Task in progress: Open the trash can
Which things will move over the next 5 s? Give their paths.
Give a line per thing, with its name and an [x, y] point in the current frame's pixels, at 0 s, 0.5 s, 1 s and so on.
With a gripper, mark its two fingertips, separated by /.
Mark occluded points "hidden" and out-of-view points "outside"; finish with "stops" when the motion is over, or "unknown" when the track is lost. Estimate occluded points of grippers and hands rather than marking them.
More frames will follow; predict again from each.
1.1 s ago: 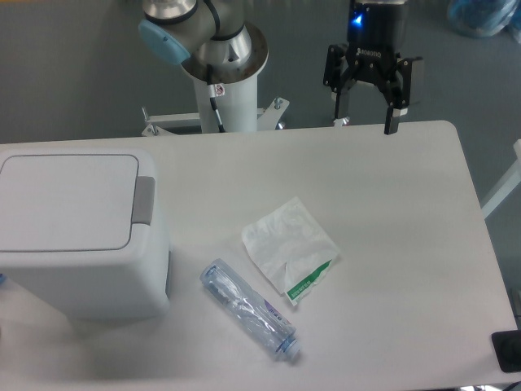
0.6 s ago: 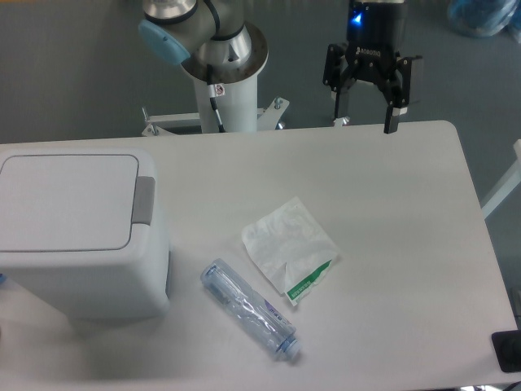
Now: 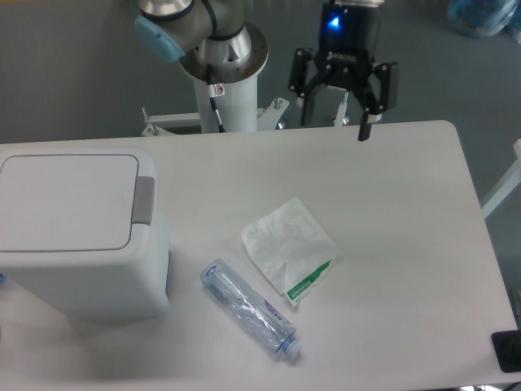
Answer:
gripper: [371, 135]/[318, 122] [311, 162]/[250, 147] [262, 187]/[200, 171] [234, 204]/[172, 187] [219, 218]/[157, 202] [212, 222]/[151, 206] [207, 223]/[147, 206] stops

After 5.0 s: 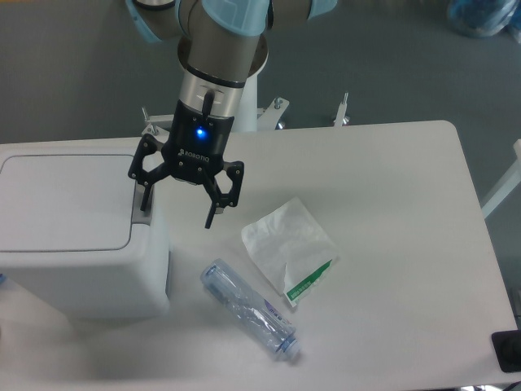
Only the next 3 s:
white trash can lid: [67, 202] [67, 202] [67, 202] [67, 202] [51, 192] [14, 175] [2, 181]

